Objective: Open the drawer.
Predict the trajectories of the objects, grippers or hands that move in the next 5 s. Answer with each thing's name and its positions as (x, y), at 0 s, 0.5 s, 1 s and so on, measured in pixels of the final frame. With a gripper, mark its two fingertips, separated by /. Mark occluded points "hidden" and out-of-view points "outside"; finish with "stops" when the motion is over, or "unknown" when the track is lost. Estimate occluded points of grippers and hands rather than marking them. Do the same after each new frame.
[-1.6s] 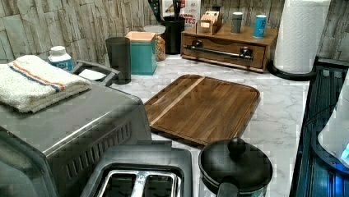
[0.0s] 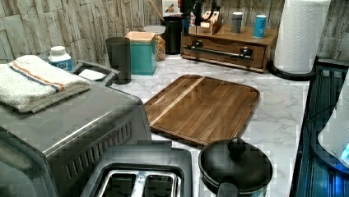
wooden drawer with black handle: (230, 48) (230, 48) (230, 48) (230, 48) (230, 48) (230, 48) (230, 48) (230, 48) (229, 48) (228, 49) (219, 55)
robot gripper: (186, 31)/(197, 24) (194, 36)/(205, 29) (202, 40)/(212, 33) (207, 46)/(216, 38) (209, 53)/(218, 44) (211, 60)/(219, 50) (212, 67)/(220, 56) (211, 67)/(222, 56) (210, 67)/(223, 57) (206, 69)/(220, 59) (194, 78)/(210, 67)

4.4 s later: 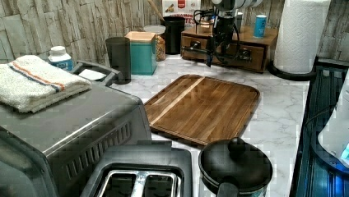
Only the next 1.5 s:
wooden drawer with black handle: (229, 48) (221, 54) (210, 60) (211, 60)
robot gripper: (208, 67)/(222, 57) (196, 76)/(212, 65) (184, 87)/(200, 75) (185, 87)/(201, 75)

